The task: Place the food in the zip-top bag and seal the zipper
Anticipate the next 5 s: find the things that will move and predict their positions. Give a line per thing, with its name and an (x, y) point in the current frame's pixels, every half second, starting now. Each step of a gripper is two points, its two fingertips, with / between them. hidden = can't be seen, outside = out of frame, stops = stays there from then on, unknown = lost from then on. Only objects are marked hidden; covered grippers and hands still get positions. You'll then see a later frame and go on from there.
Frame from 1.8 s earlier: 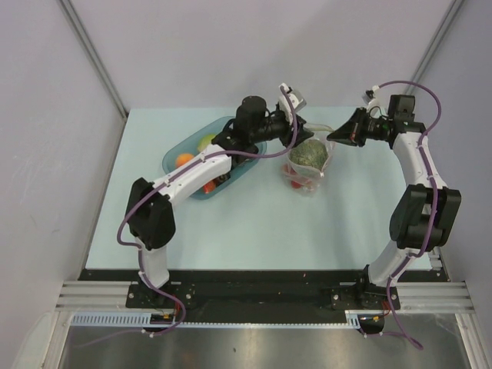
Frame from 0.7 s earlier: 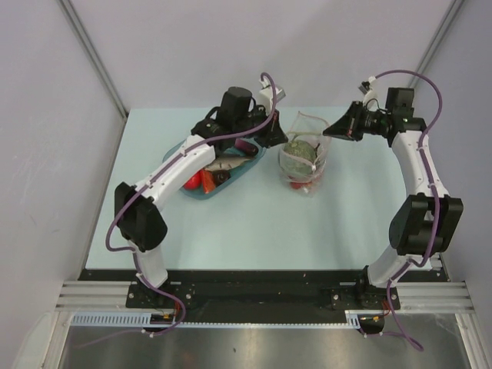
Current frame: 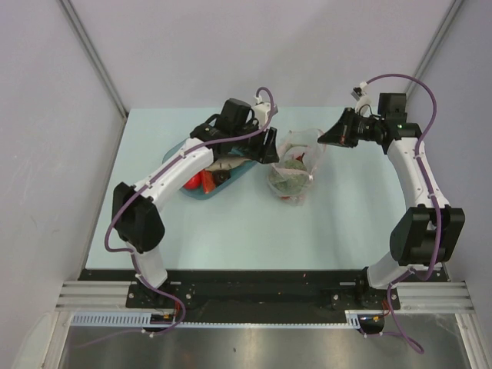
clear zip-top bag: (295, 165) (291, 163) (288, 168) (286, 168) (287, 168) (286, 168) (285, 168) (283, 169) (280, 171) stops
dark green netted melon: (289, 178) (286, 177) (282, 182) (281, 181) (281, 180) (281, 180) (280, 180) (278, 181) (276, 181) stops
bunch of small red fruit: (293, 184) (284, 190) (285, 199) stops
light green cabbage: hidden (210, 147) (210, 147) (210, 147) (210, 147) (210, 147) (208, 149) (209, 136) (250, 114) (279, 137) (280, 153)
robot's left gripper: (268, 154)/(278, 160) (278, 139)/(278, 139) (223, 124)/(241, 128) (196, 145)/(216, 151) (203, 137)/(223, 143) (204, 138)/(223, 144) (200, 141)/(220, 147) (207, 141)/(211, 142) (242, 84)/(248, 88) (284, 143)/(289, 151) (277, 139)/(284, 148)
robot's right gripper: (319, 140)/(319, 140) (319, 135)/(319, 135) (312, 143)/(312, 143) (309, 145)/(309, 145) (310, 147)/(310, 147) (308, 146)/(308, 146) (307, 147)/(307, 147) (304, 148)/(304, 148) (297, 147)/(297, 147) stops

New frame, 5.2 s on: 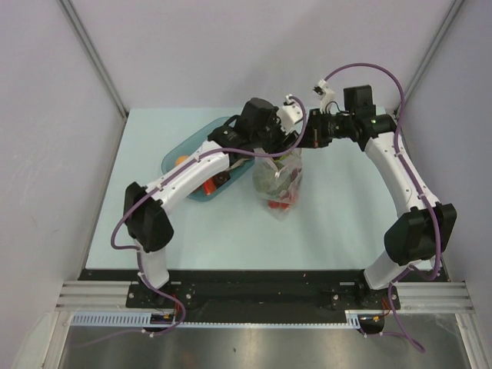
light green cabbage: (280, 155) (282, 148) (282, 148) (282, 148) (282, 148) (282, 148) (281, 149) (280, 150) (278, 151) (274, 150) (266, 151)
dark purple round fruit: (221, 178) (221, 178) (221, 178) (221, 178) (221, 179) (221, 177) (229, 151) (259, 146) (274, 167) hidden hidden
robot's left gripper: (278, 134)/(289, 148) (266, 117)/(284, 140) (186, 138)/(208, 141) (182, 168)/(202, 169) (211, 173)/(229, 176) (216, 177)/(235, 177) (218, 168)/(232, 169) (263, 127)/(274, 138) (275, 152)/(288, 173) (271, 154)/(269, 180) (273, 182)/(273, 182)
robot's right gripper: (293, 145)/(293, 145) (297, 142)/(297, 142) (299, 142)/(299, 142) (299, 144)/(299, 144) (299, 144)/(299, 144) (299, 144)/(299, 144) (299, 144)/(299, 144) (294, 146)/(294, 146) (292, 147)/(292, 147) (288, 148)/(288, 148) (279, 145)/(279, 145)

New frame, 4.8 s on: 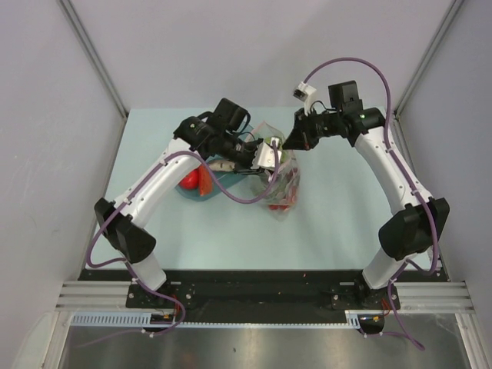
clear zip-top bag: (275, 170) (273, 175) (273, 175) (273, 176) (271, 178) (270, 179) (268, 179) (268, 180) (268, 181) (269, 182) (281, 180)
dark green netted melon: (274, 183) (274, 191) (275, 191) (279, 191) (283, 190) (283, 191) (283, 191) (284, 190) (284, 190) (286, 190) (298, 188)
light green cabbage: (271, 150) (260, 153) (260, 154) (255, 158) (249, 165) (249, 166) (250, 168) (249, 171) (250, 171) (252, 174) (265, 175)
dark purple round fruit: hidden hidden hidden hidden (278, 179) (277, 179) (277, 178) (278, 179) (278, 178) (280, 177) (292, 171)
robot's left gripper: (269, 169)/(267, 176) (281, 182)/(280, 184) (268, 185)/(268, 185) (280, 176)/(280, 176) (282, 173)/(282, 173) (281, 176)/(281, 176) (281, 157)/(281, 171) (295, 155)/(296, 167) (298, 157)/(298, 165) (296, 161)/(296, 161) (275, 162)/(275, 162)
robot's right gripper: (283, 147)/(283, 147) (271, 144)/(271, 144) (271, 145)/(271, 145) (294, 147)/(306, 134) (304, 178)/(313, 160) (292, 170)/(295, 161) (295, 167)/(295, 167) (295, 167)/(295, 167) (294, 167)/(294, 167) (296, 166)/(296, 166) (313, 157)/(313, 157)

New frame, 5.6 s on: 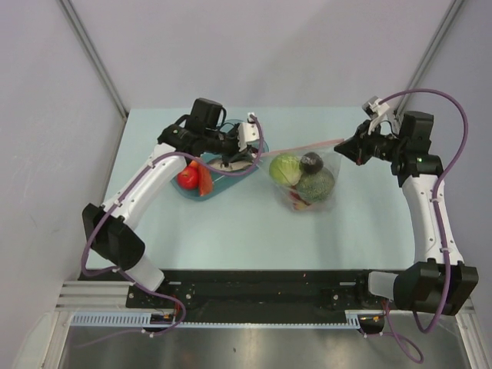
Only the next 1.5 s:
clear zip-top bag: (304, 175) (310, 162) (297, 181) (289, 200)
dark green netted melon: (315, 184) (322, 172) (313, 184) (307, 198)
bunch of small red fruit: (304, 198) (311, 176) (307, 162) (303, 171)
light green cabbage: (285, 170) (293, 157) (282, 181) (274, 199)
dark purple round fruit: (311, 163) (317, 157) (298, 196) (289, 218)
robot's left gripper: (252, 157)/(252, 157) (273, 119)/(273, 119) (251, 185)/(251, 189) (238, 165)/(242, 189)
robot's right gripper: (336, 147)/(336, 147) (350, 126)/(350, 126) (307, 215)/(308, 209) (302, 216)/(310, 189)

